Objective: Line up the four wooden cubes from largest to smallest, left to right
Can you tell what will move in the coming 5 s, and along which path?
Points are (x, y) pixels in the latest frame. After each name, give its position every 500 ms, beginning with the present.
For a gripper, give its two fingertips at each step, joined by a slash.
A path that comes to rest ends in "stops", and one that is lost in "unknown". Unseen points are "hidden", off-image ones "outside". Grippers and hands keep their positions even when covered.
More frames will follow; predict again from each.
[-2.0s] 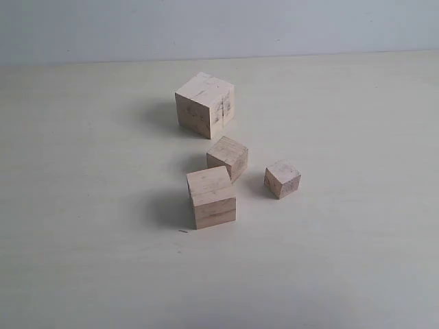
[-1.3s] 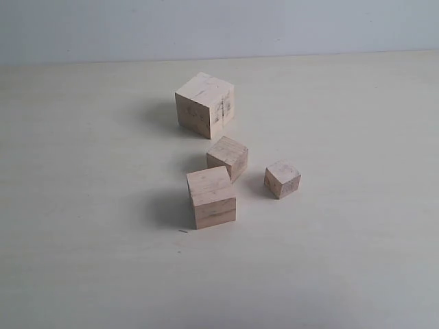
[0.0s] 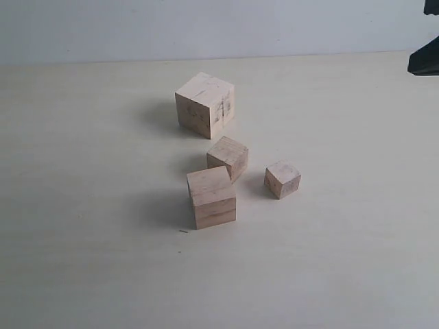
largest wooden cube: (205, 105) (205, 105) (205, 105) (205, 105) (205, 105) (205, 105) (196, 114) (168, 135) (114, 165) (108, 169) (114, 168)
robot's right gripper: (411, 64)/(411, 64) (327, 35)/(337, 40) (203, 49)/(244, 36) (185, 87)/(217, 56) (186, 87)/(222, 62) (189, 110)/(223, 86) (197, 122)/(222, 100) (152, 159)/(162, 123) (113, 190)/(118, 147) (117, 186)/(124, 143) (132, 182)/(141, 144)

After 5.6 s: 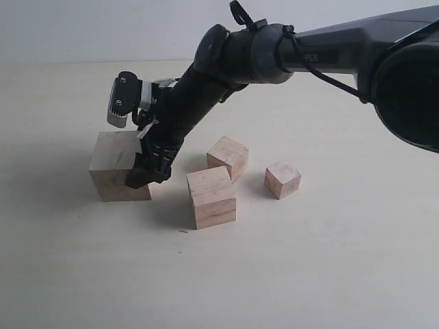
robot's right gripper: (131, 186)/(138, 147) (130, 188)/(140, 143) (119, 159)/(132, 113) (146, 119)/(175, 97) (176, 130)/(231, 119) (181, 162)/(234, 151) (178, 155)/(233, 146) (196, 189)/(255, 179) (184, 189)/(239, 182) (175, 209)/(229, 198) (192, 207)/(233, 194)

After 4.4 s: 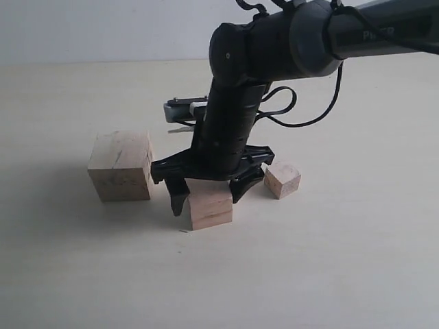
second-largest wooden cube: (209, 199) (214, 197) (193, 163) (197, 162) (178, 155) (182, 164) (178, 165) (176, 169) (174, 172) stops
second-smallest wooden cube: hidden hidden (228, 160) (233, 154) stops
robot's right gripper: (176, 211)/(231, 200) (192, 206)/(233, 196) (184, 179)/(209, 152) (201, 189)/(207, 156) (184, 171)/(186, 140) (189, 179)/(190, 149) (185, 180)/(186, 151) (182, 182)/(185, 146) (181, 146)/(191, 114) (207, 165)/(212, 147) (206, 175)/(211, 157)

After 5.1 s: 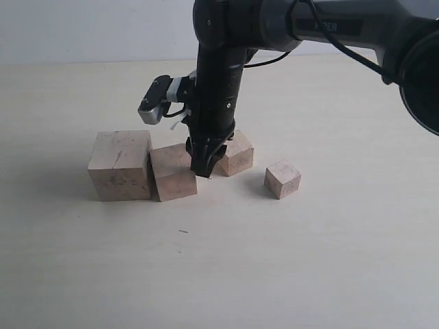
second-smallest wooden cube: (234, 153) (234, 153) (234, 153) (234, 153) (234, 153) (234, 153) (234, 153) (234, 153) (237, 145) (224, 147) (219, 164)
robot's right gripper: (202, 176)/(207, 159) (192, 177)/(199, 161) (192, 168)/(198, 151) (196, 166)/(202, 149) (208, 137)/(218, 120) (227, 108)/(248, 96) (213, 145)/(251, 127) (222, 165)/(248, 153) (231, 159)/(251, 140) (227, 166)/(235, 140) (227, 174)/(226, 148)

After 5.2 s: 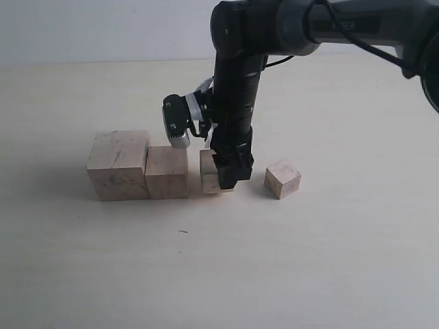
second-smallest wooden cube: (217, 171) (210, 176) (205, 176) (201, 174) stops
robot's right gripper: (226, 187)/(219, 161) (217, 190)/(209, 163) (211, 191)/(205, 164) (207, 189)/(204, 163) (205, 193)/(203, 164) (200, 196)/(204, 159) (203, 169)/(222, 134) (242, 181)/(275, 155) (266, 193)/(303, 167) (274, 173)/(317, 155) (262, 183)/(301, 167)

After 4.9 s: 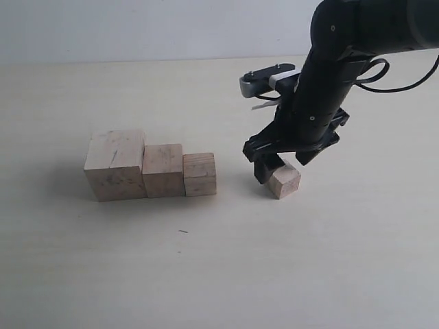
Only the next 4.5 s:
smallest wooden cube: (283, 179) (283, 179) (282, 179) (278, 182) (271, 180) (260, 170) (246, 167) (235, 172) (229, 175) (228, 175)
robot's right gripper: (261, 177)/(300, 161) (263, 193)/(301, 176) (254, 188)/(293, 174) (263, 186)/(287, 177) (268, 182)/(289, 169) (262, 163)/(271, 144) (248, 176)/(248, 156) (237, 182)/(233, 162) (230, 183)/(227, 163) (230, 185)/(227, 163)

